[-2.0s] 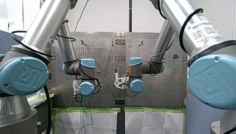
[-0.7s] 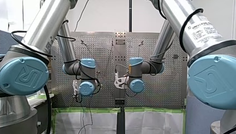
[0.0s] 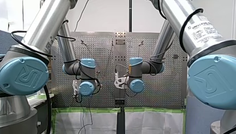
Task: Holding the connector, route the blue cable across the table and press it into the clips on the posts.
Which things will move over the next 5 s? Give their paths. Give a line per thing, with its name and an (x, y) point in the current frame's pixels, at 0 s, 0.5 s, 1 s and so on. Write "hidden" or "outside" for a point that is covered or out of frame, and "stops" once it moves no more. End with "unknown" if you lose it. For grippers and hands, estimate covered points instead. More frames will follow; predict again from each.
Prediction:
thin blue cable with connector: (90, 107) (90, 107) (88, 107) (85, 107) (87, 105) (87, 99) (80, 94) (78, 91) (77, 89) (74, 87) (72, 86)
robot's left gripper: (96, 81) (96, 81) (94, 82) (93, 83) (93, 80) (89, 69) (81, 61) (83, 53) (81, 47) (78, 45) (78, 42)
robot's right gripper: (126, 80) (126, 80) (125, 83) (126, 91) (125, 85) (120, 67) (115, 50) (111, 48) (107, 47) (106, 43) (103, 35)

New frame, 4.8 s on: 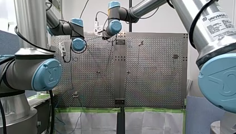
thin blue cable with connector: (72, 86) (72, 85) (71, 85) (70, 84) (68, 82) (66, 82) (67, 82) (68, 83) (69, 83) (70, 84) (72, 83)
robot's left gripper: (78, 45) (75, 41) (76, 44) (74, 43) (74, 42) (74, 43) (73, 43) (72, 47) (73, 47) (74, 47) (75, 44)
robot's right gripper: (104, 37) (102, 38) (100, 41) (99, 43) (99, 41) (100, 40) (102, 39) (101, 40) stops

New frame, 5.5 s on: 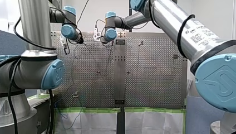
thin blue cable with connector: (73, 83) (75, 83) (74, 83) (76, 83) (75, 83) (74, 83) (77, 87) (80, 92) (84, 97) (88, 98) (83, 92)
robot's left gripper: (82, 39) (86, 38) (89, 40) (90, 41) (90, 41) (89, 44) (89, 52) (88, 62) (87, 65) (89, 70) (90, 73)
robot's right gripper: (103, 41) (104, 41) (104, 41) (105, 41) (104, 40) (104, 42) (104, 47) (105, 57) (105, 67) (106, 70) (107, 73)

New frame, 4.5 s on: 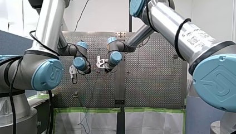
thin blue cable with connector: (88, 98) (83, 92) (78, 86) (75, 83) (73, 81) (73, 80) (74, 80) (75, 78) (78, 77) (79, 77) (80, 76)
robot's left gripper: (89, 70) (90, 73) (90, 73) (91, 73) (90, 73) (90, 76) (91, 74) (92, 70) (99, 68) (105, 71) (106, 70)
robot's right gripper: (106, 70) (107, 73) (110, 73) (113, 71) (114, 71) (115, 71) (116, 71) (116, 71) (117, 71) stops

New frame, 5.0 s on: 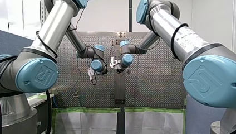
thin blue cable with connector: (80, 76) (80, 76) (79, 76) (79, 76) (78, 74) (79, 72) (80, 71) (80, 70) (81, 69) (83, 69) (83, 69)
robot's left gripper: (106, 70) (106, 74) (106, 72) (106, 69) (105, 61) (103, 53) (103, 51) (103, 47) (104, 45) (103, 46) (104, 48)
robot's right gripper: (118, 71) (118, 71) (119, 70) (119, 62) (119, 56) (120, 45) (120, 39) (122, 40) (124, 41) (128, 42) (130, 42)

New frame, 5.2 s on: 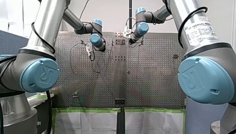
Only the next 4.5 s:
robot's left gripper: (104, 48) (106, 45) (109, 38) (115, 33) (120, 38) (122, 39) (121, 43) (120, 43) (120, 43) (119, 45)

